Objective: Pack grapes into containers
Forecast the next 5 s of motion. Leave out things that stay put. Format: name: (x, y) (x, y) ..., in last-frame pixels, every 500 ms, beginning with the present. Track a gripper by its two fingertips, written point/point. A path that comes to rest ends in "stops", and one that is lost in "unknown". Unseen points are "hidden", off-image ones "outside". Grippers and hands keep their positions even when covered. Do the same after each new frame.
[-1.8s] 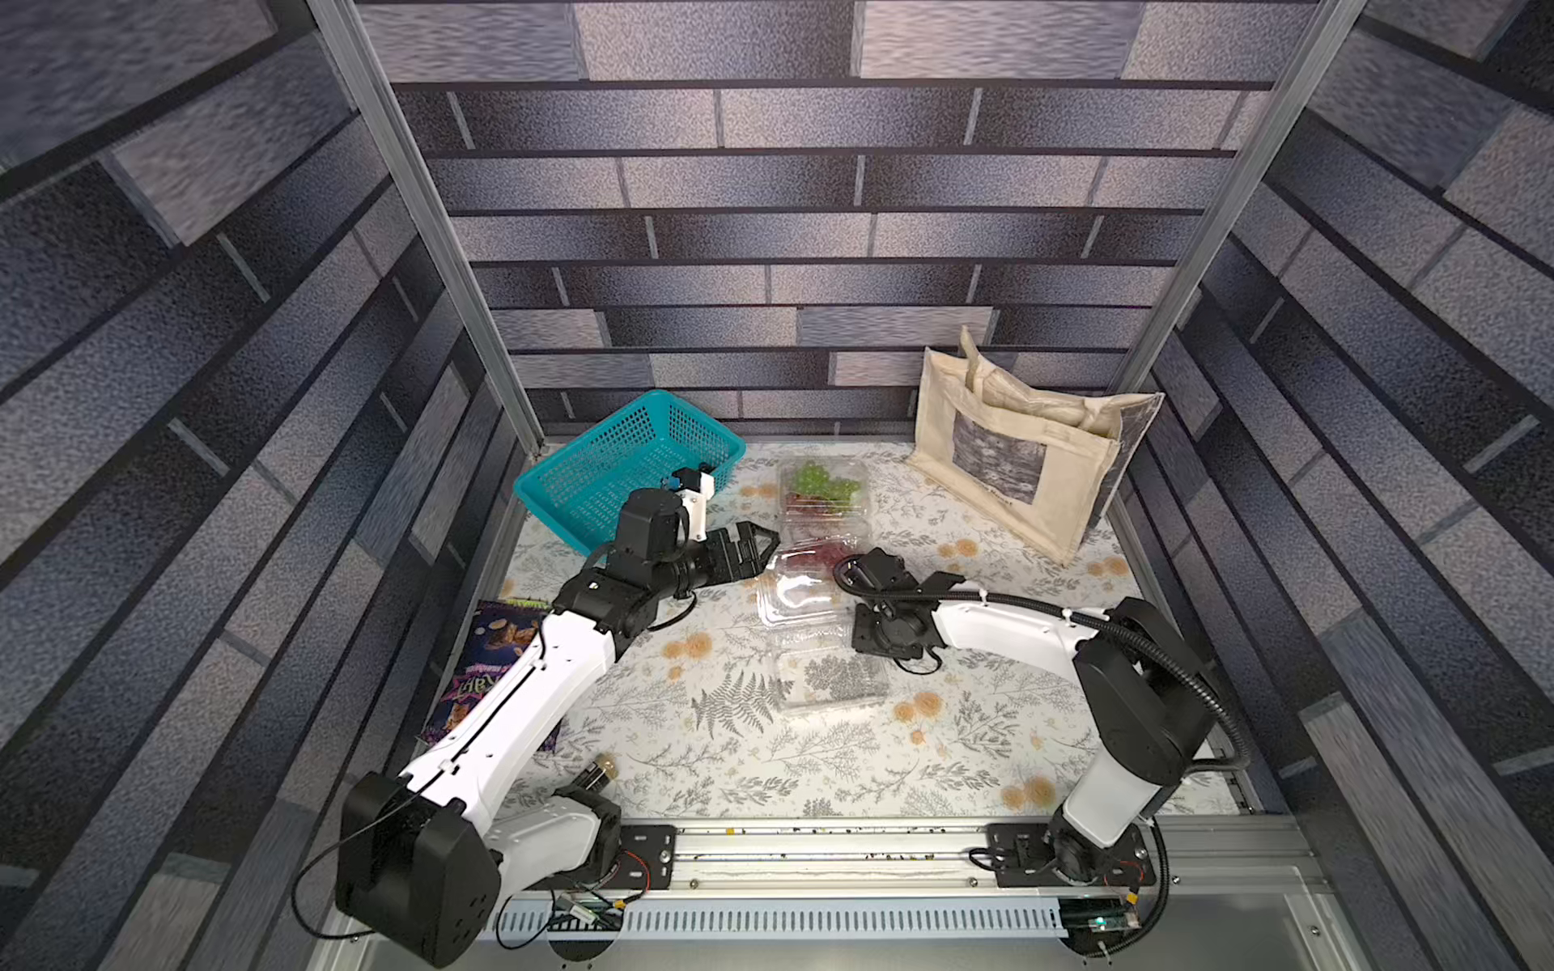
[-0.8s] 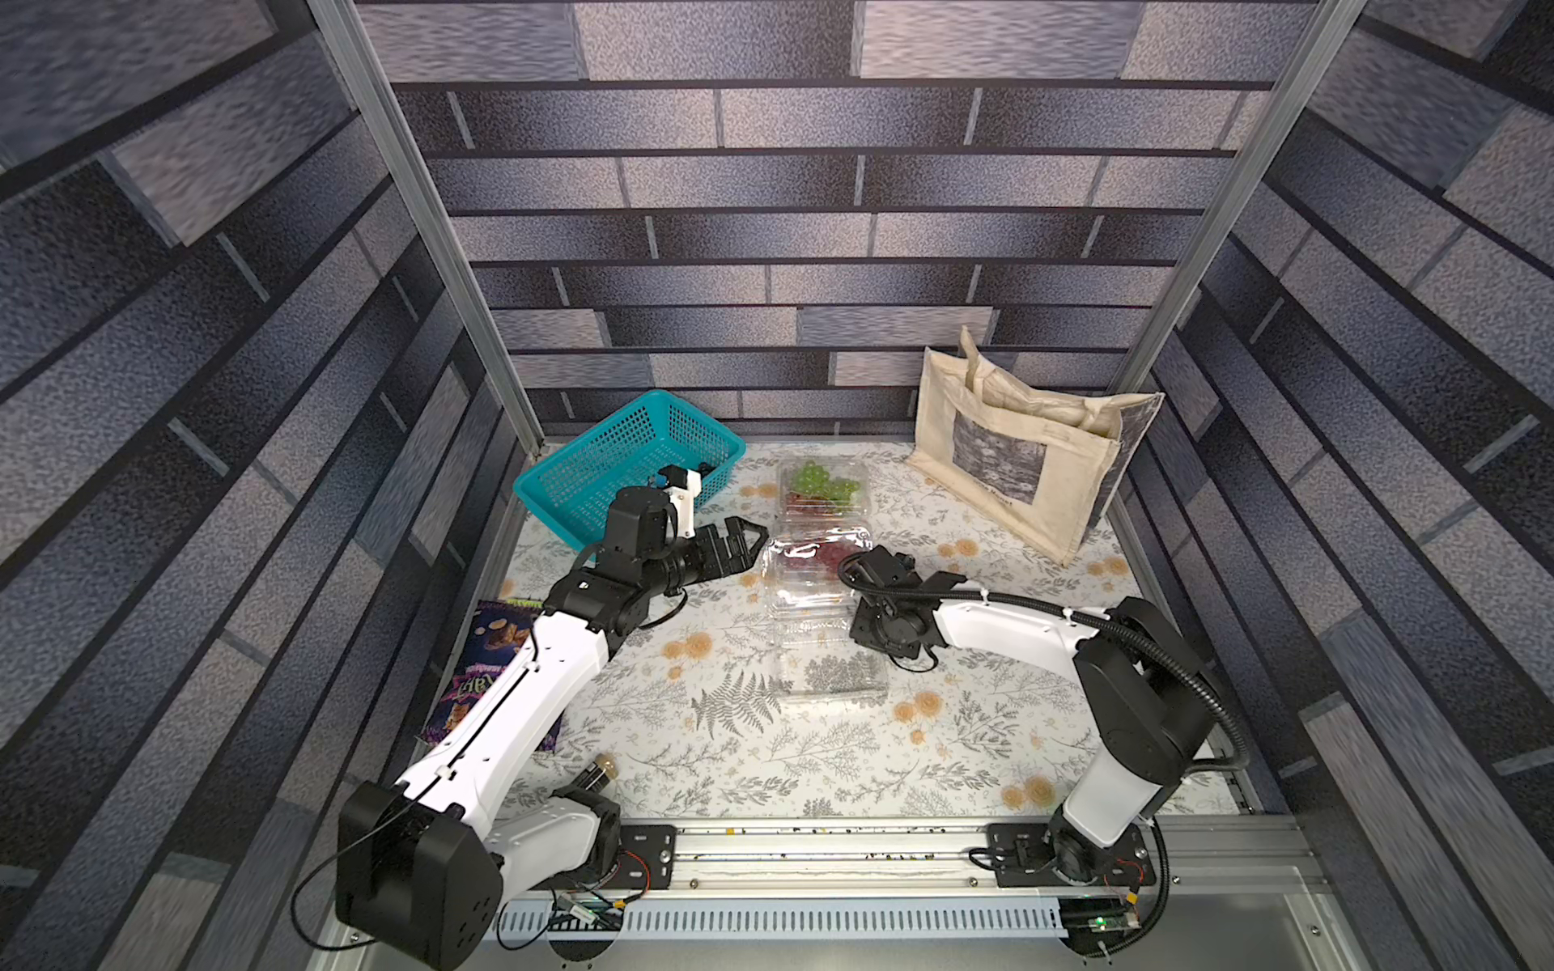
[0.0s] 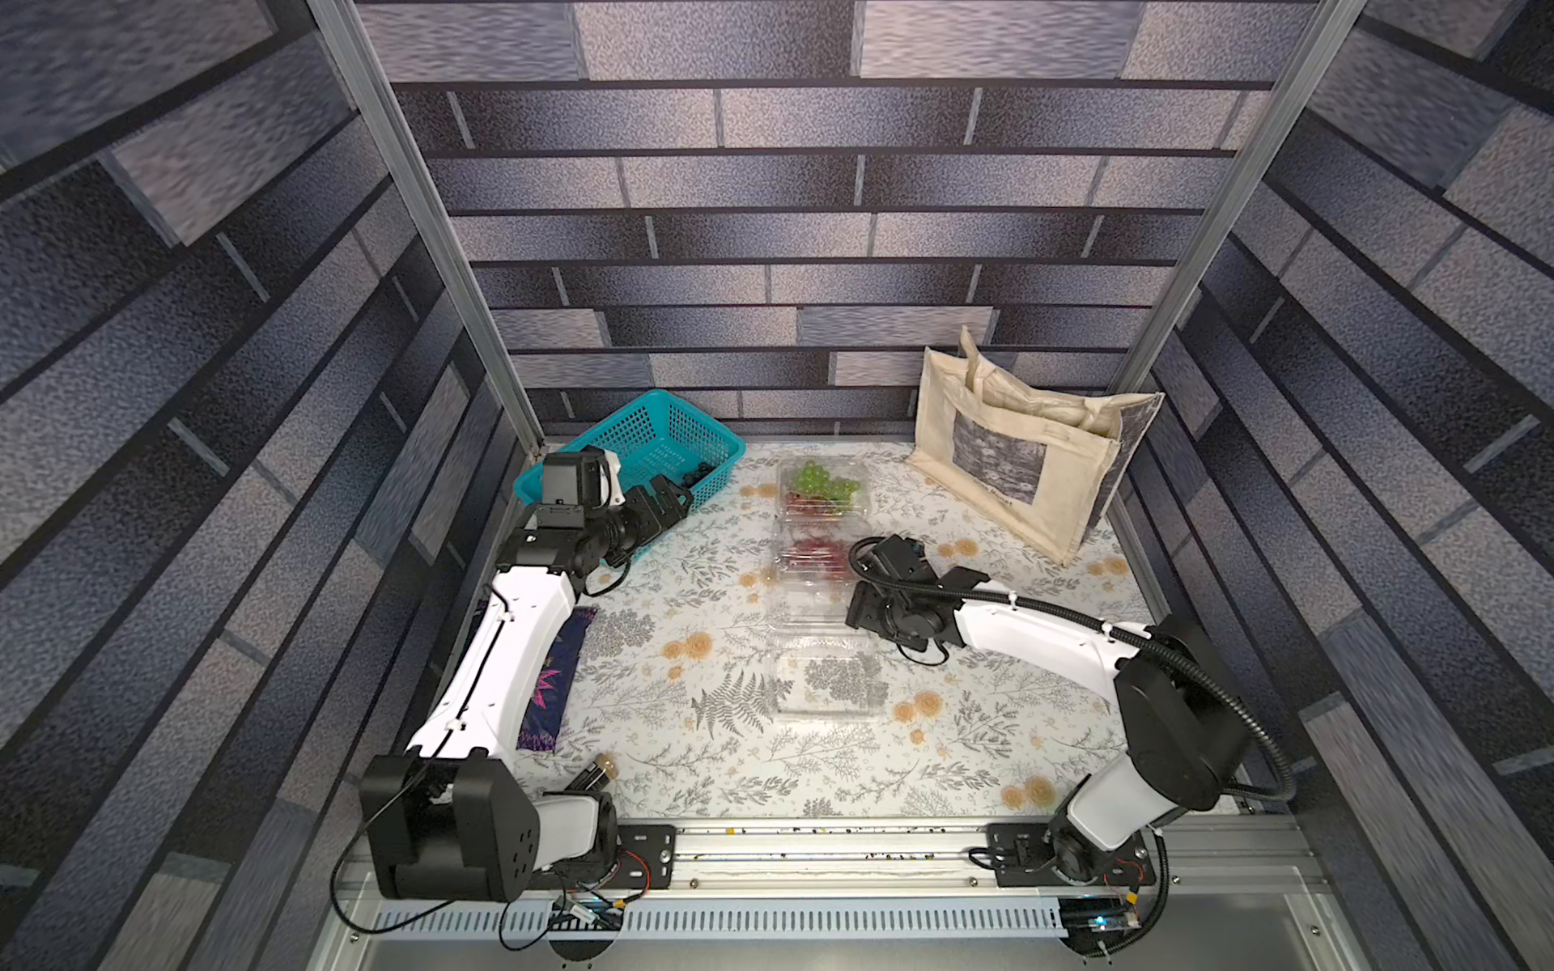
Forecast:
teal plastic basket: (631, 469) (634, 473) (636, 478) (660, 498) (670, 500) (670, 500) (670, 500) (673, 499) (677, 498) stops
black grape bunch: (697, 476) (697, 476) (697, 476) (716, 485) stops
robot's left gripper: (648, 531)/(693, 498) (629, 526)/(672, 490) (630, 535)/(675, 503) (704, 547)/(746, 516) (655, 499)/(698, 467) (674, 534)/(707, 517) (684, 524)/(704, 510) (694, 527)/(712, 512) (701, 518)/(714, 504) stops
robot's right gripper: (854, 610)/(897, 627) (843, 585)/(900, 603) (848, 573)/(904, 588) (846, 577)/(902, 590) (839, 559)/(895, 571) (823, 537)/(879, 542) (815, 523)/(871, 525) (814, 516)/(869, 516) (812, 516)/(868, 516) (809, 519)/(864, 520) (796, 516)/(850, 515)

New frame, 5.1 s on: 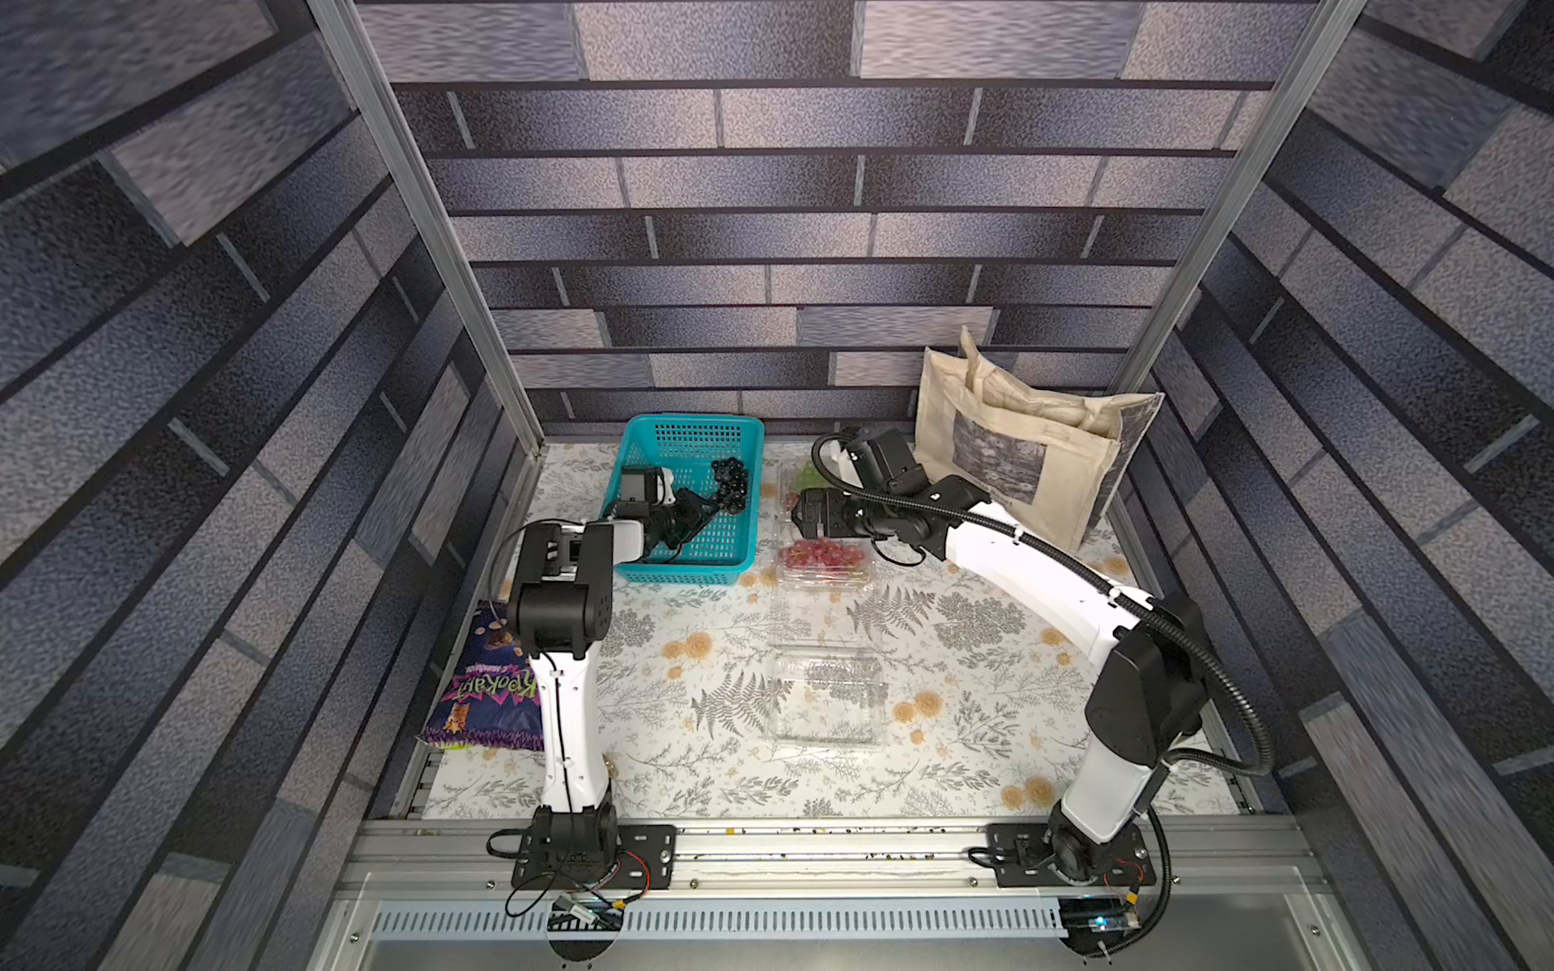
black grape bunch: (729, 483) (735, 485) (738, 485) (736, 485) (736, 485) (736, 485) (736, 485) (735, 485) (734, 483) (727, 473) (767, 494)
robot's left gripper: (711, 517)/(719, 507) (718, 518)/(727, 508) (727, 522)/(735, 512) (726, 521)/(735, 512) (722, 519)/(732, 508) (729, 513)/(736, 505) (729, 513)/(734, 507) (723, 512)/(726, 508) (723, 500)/(724, 499) (718, 453)/(719, 452) (757, 464)/(759, 463)
robot's right gripper: (792, 516)/(846, 514) (787, 517)/(841, 513) (787, 516)/(841, 513) (787, 516)/(841, 513) (785, 516)/(838, 513) (784, 515)/(838, 512) (783, 516)/(837, 512) (780, 514)/(834, 511) (781, 516)/(833, 513) (803, 547)/(858, 543) (836, 589)/(892, 587)

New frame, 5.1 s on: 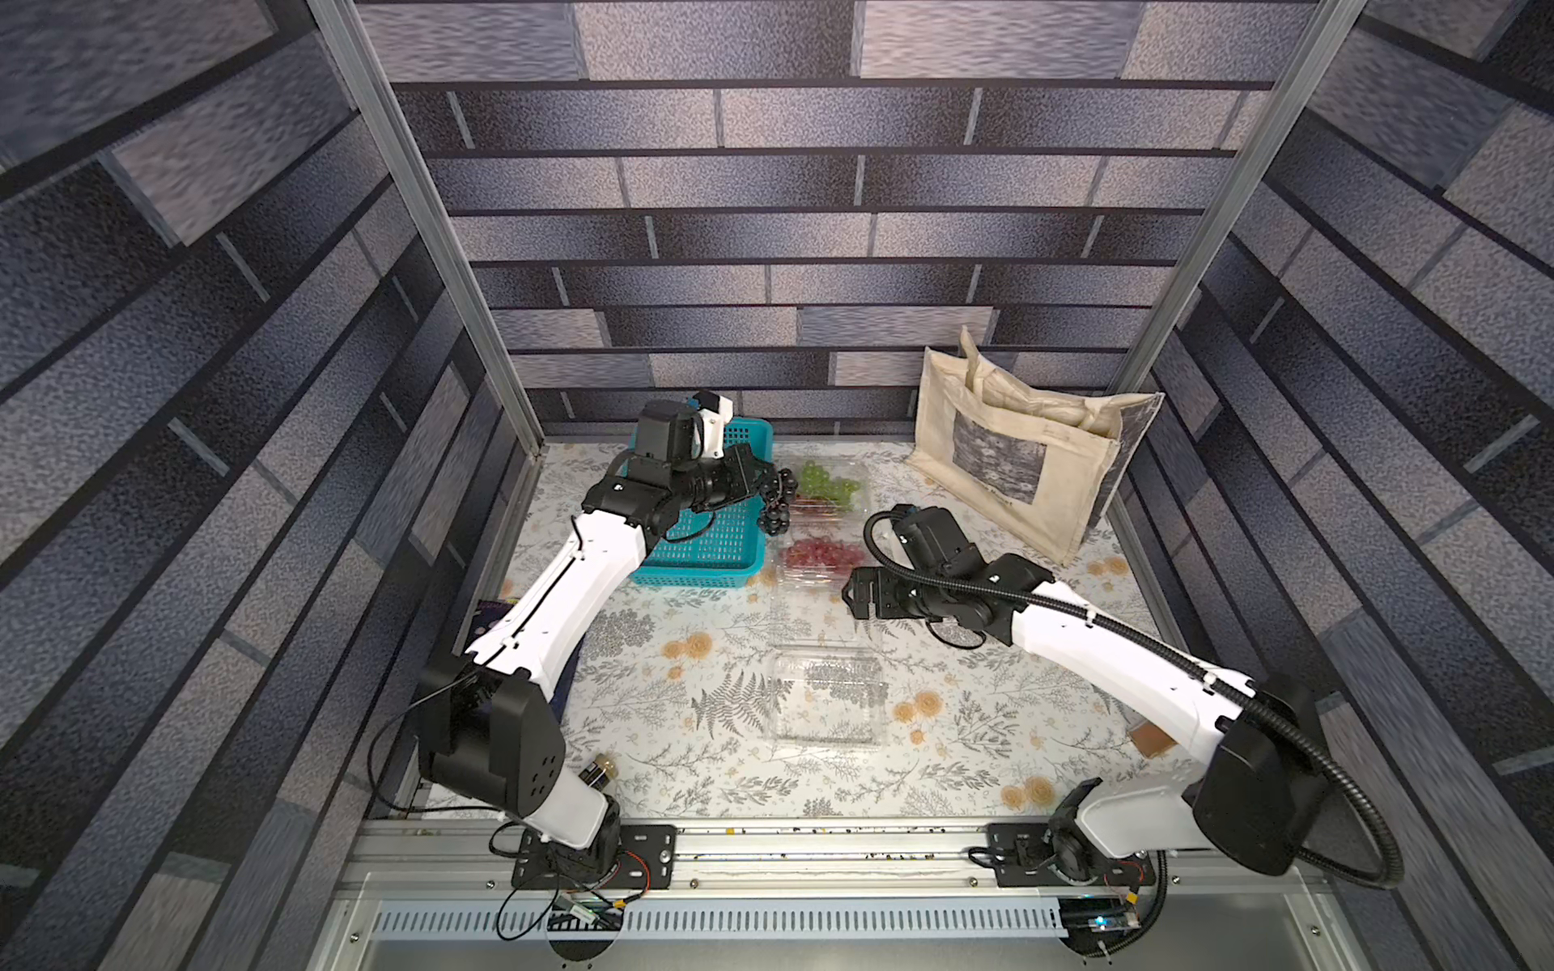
black grape bunch: (777, 500) (777, 527) (781, 524) (784, 522) (789, 524) (801, 551) (835, 595) (843, 631) (840, 655) stops
clear clamshell container: (825, 670) (825, 670) (823, 670) (821, 670) (816, 661) (823, 644) (835, 621) stops
robot's left gripper: (769, 470)/(771, 469) (778, 503)/(780, 502) (778, 505)/(780, 505) (778, 507)/(780, 506) (781, 510)/(783, 509) (788, 519)/(790, 519) (830, 575)/(832, 574) (846, 621)/(848, 621) (842, 637)/(845, 637) (817, 621)/(845, 615) (753, 539)/(799, 517)
robot's right gripper: (843, 595)/(899, 594) (859, 622)/(906, 624) (860, 615)/(887, 616) (861, 606)/(870, 606) (862, 595)/(863, 595) (877, 574)/(878, 574) (888, 564)/(889, 565) stops

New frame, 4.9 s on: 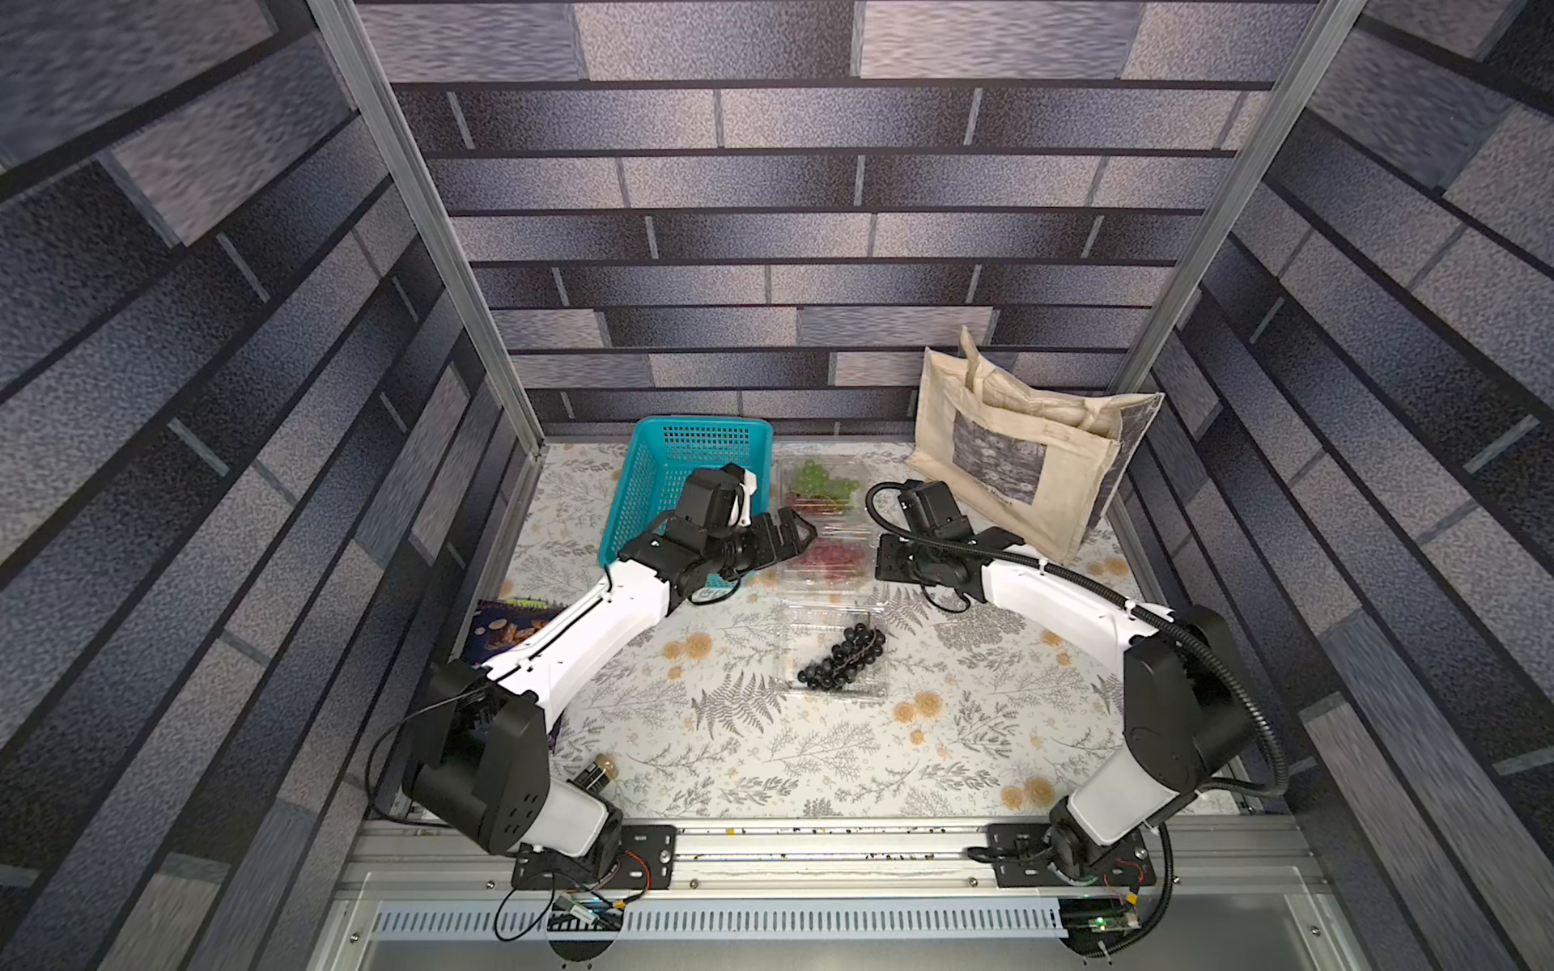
robot's left gripper: (768, 552)/(815, 533) (767, 528)/(811, 507) (777, 519)/(817, 497) (786, 519)/(823, 497) (789, 517)/(825, 495) (797, 525)/(833, 505) stops
robot's right gripper: (884, 559)/(885, 559) (876, 550)/(876, 550) (871, 546)/(871, 546) (863, 544)/(878, 544) (858, 534)/(903, 537) (889, 510)/(940, 525) (863, 521)/(910, 535) (857, 533)/(901, 545) (857, 538)/(898, 549) (869, 556)/(908, 564) (864, 595)/(897, 599)

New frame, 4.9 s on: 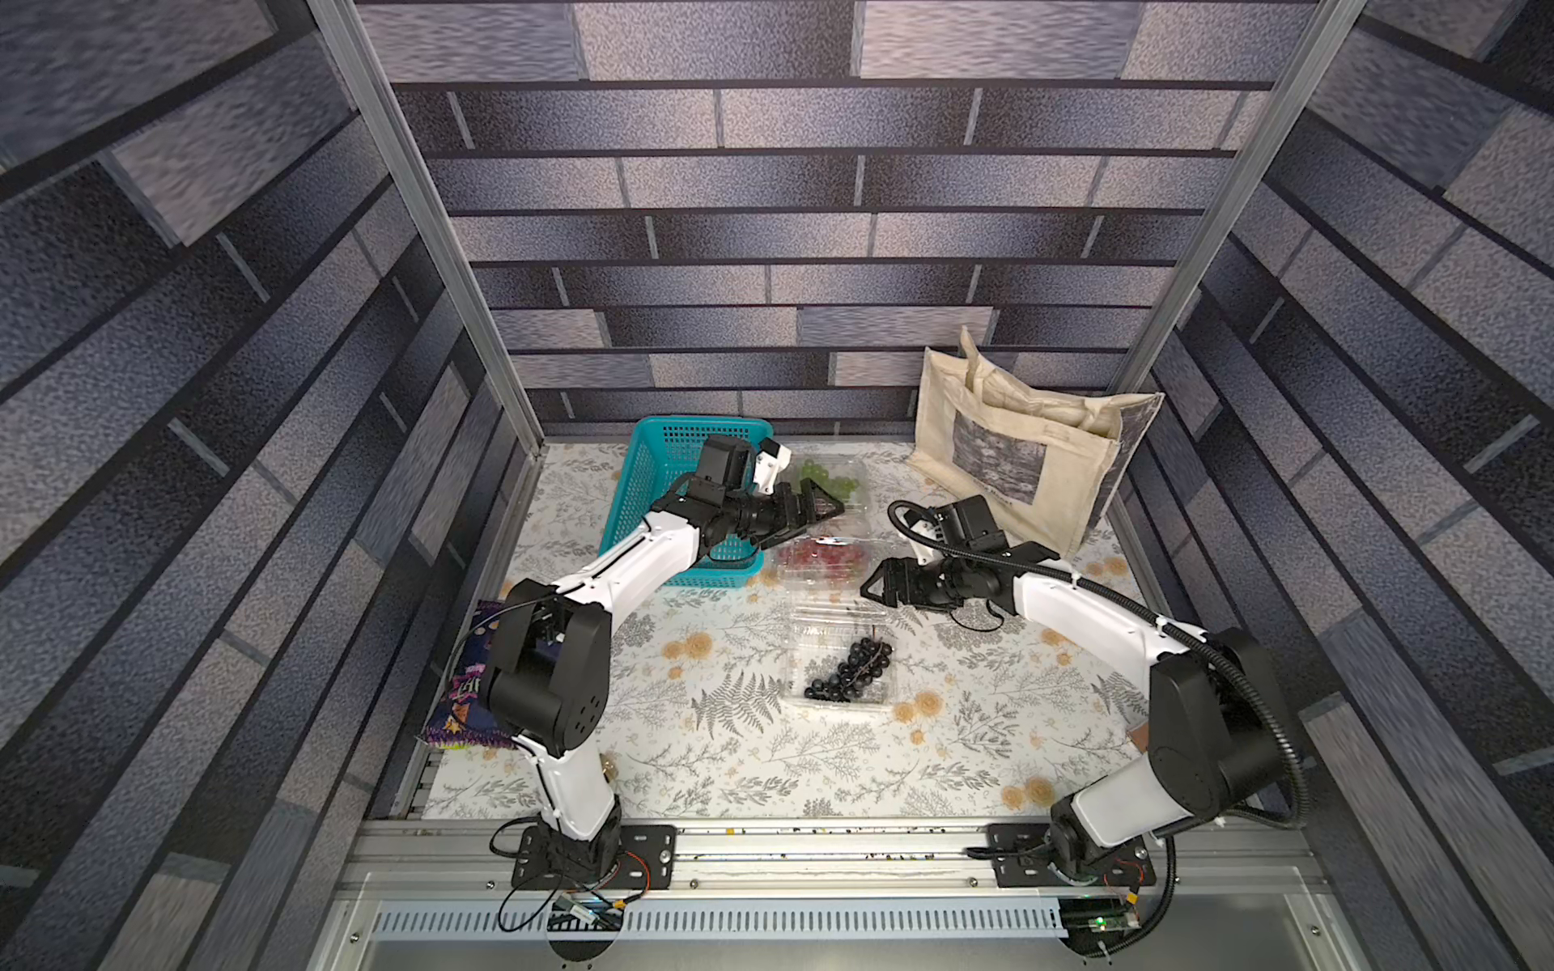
black grape bunch: (850, 670) (850, 672) (847, 671) (843, 665) (835, 647) (835, 635) (838, 626) stops
clear clamshell container: (838, 624) (838, 626) (835, 625) (831, 621) (825, 608) (824, 599) (825, 590) (824, 584) (823, 578) stops
robot's left gripper: (807, 528)/(843, 509) (807, 528)/(843, 509) (784, 524)/(818, 502) (777, 562)/(812, 536) (805, 587)/(843, 562) (822, 613)/(860, 581) (813, 603)/(850, 571) (811, 596)/(849, 564) (781, 545)/(816, 510) (763, 491)/(797, 455) (784, 487)/(816, 454)
robot's right gripper: (864, 590)/(899, 596) (873, 583)/(897, 587) (875, 579)/(890, 581) (874, 558)/(876, 558) (870, 533)/(871, 534) (868, 528)/(869, 528) (870, 518)/(871, 518) stops

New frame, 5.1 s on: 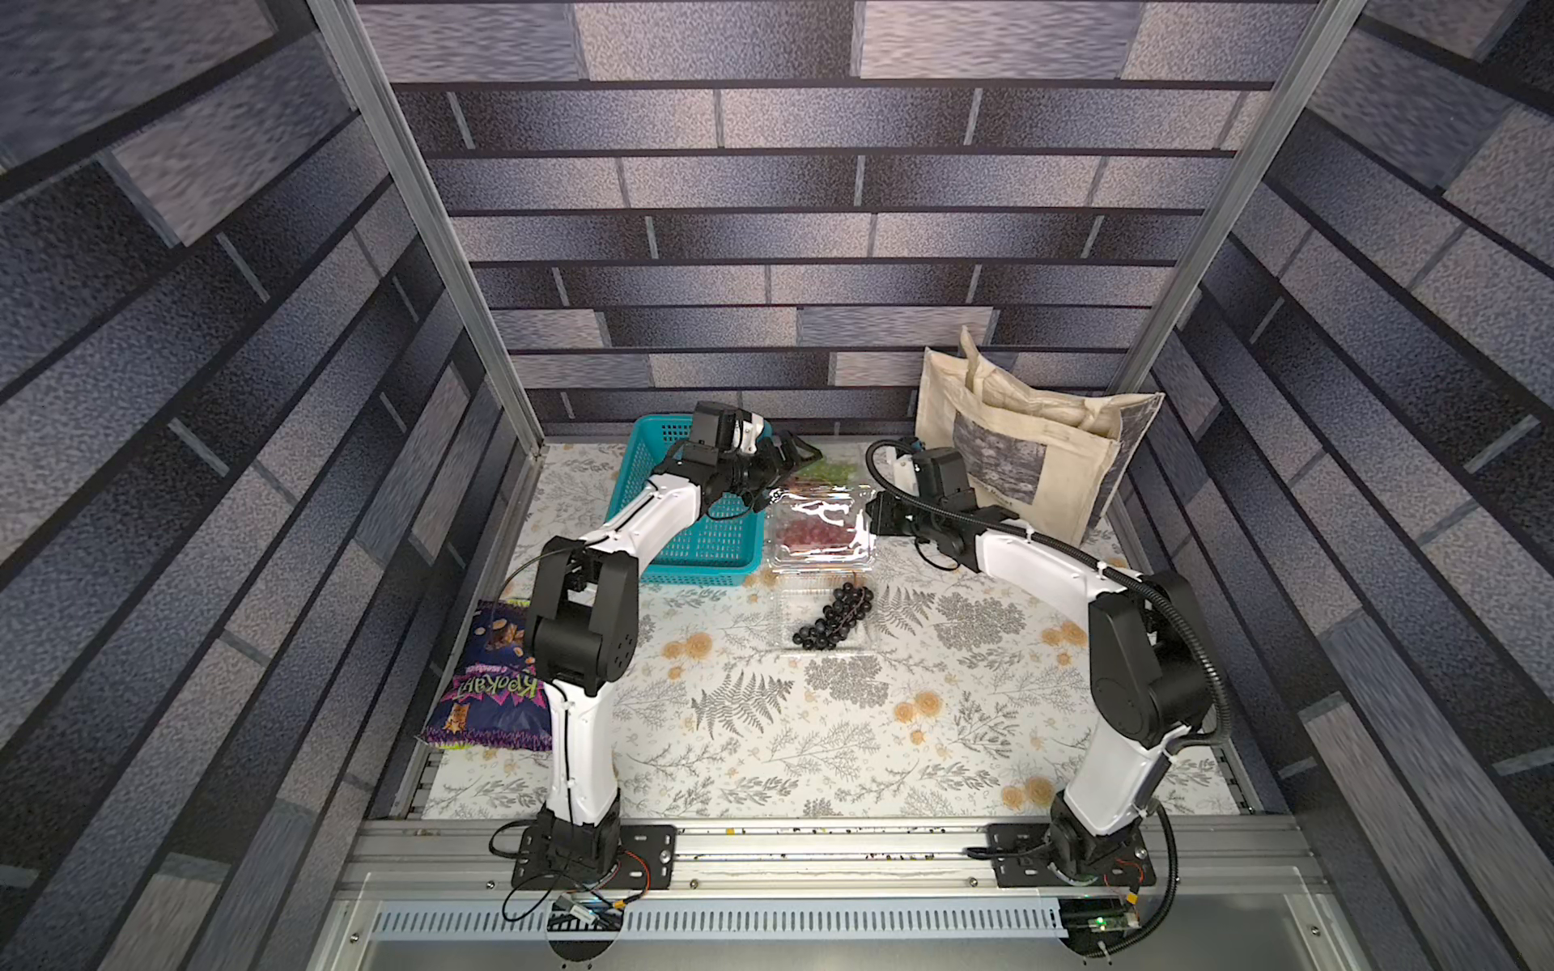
robot's left gripper: (789, 486)/(819, 454) (786, 492)/(816, 463) (787, 509)/(818, 484) (789, 512)/(819, 487) (790, 512)/(821, 488) (793, 510)/(823, 487) (796, 510)/(826, 487) (796, 510)/(826, 488) (798, 513)/(828, 490) (797, 510)/(827, 491) (800, 533)/(831, 515)
robot's right gripper: (869, 506)/(871, 506) (868, 505)/(870, 505) (864, 504)/(872, 504) (853, 505)/(893, 510) (858, 572)/(905, 582) (857, 643)/(904, 660) (839, 654)/(885, 677) (831, 635)/(875, 663) (827, 623)/(873, 652) (826, 617)/(872, 646) (822, 612)/(869, 639)

